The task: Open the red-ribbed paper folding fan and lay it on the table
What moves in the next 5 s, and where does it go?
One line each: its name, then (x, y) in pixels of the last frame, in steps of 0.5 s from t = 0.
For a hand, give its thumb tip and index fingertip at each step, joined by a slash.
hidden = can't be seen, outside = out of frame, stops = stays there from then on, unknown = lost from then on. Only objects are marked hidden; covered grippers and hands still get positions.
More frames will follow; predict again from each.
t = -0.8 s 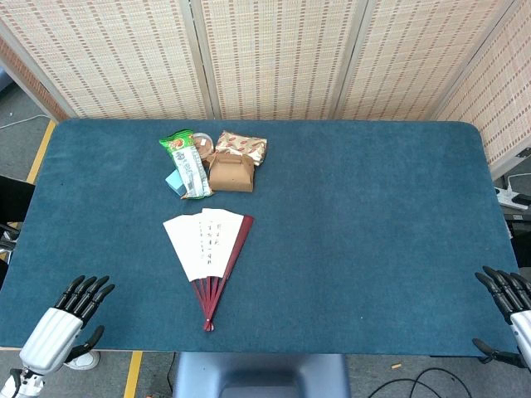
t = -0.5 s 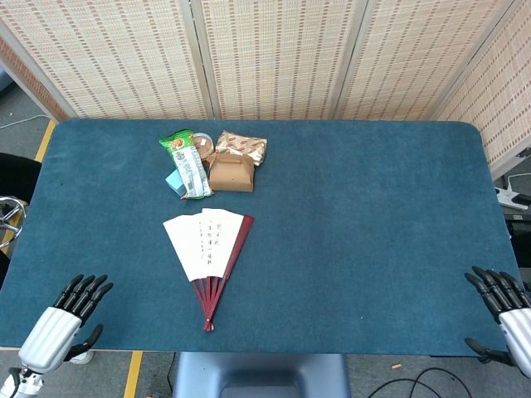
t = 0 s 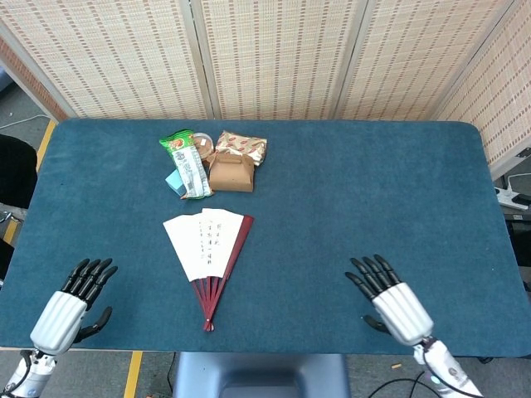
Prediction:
red-ribbed paper folding fan: (208, 253) (208, 253) (208, 253) (207, 253) (203, 251) (202, 250) (207, 240) (206, 235) (182, 248) (166, 253) (187, 237)
left robot hand: (110, 308)/(118, 267) (100, 296)/(105, 255) (88, 290)/(90, 249) (82, 289)/(84, 247) (80, 284)/(81, 242) (76, 282)/(77, 241) (87, 283)/(91, 249) (102, 284)/(112, 248) (140, 279)/(154, 220) (166, 264)/(162, 228) (150, 260)/(155, 238)
right robot hand: (364, 317)/(345, 274) (247, 269)/(241, 247) (232, 254)/(227, 231) (217, 246)/(212, 225) (212, 249)/(207, 227) (213, 250)/(207, 226) (207, 238)/(199, 210) (199, 228)/(191, 197) (184, 226)/(178, 197) (172, 226)/(167, 199) (194, 216)/(189, 186)

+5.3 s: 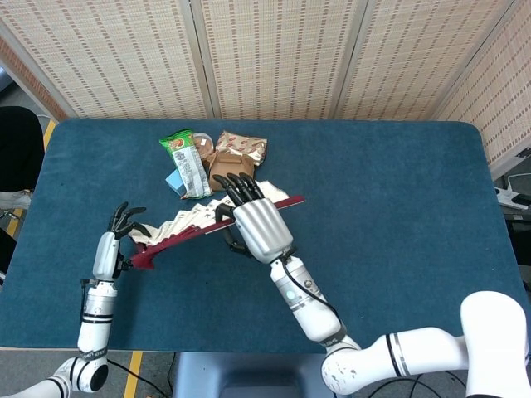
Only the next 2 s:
red-ribbed paper folding fan: (214, 221) (228, 216) (236, 238) (253, 255) (264, 260)
left robot hand: (135, 260)/(150, 235) (136, 246)/(139, 232) (131, 259)/(138, 235) (132, 269)/(137, 229) (134, 266)/(137, 230)
right robot hand: (219, 207)/(213, 176) (251, 219)/(242, 188) (279, 246)/(270, 215) (299, 271)/(291, 244) (337, 279)/(330, 259)

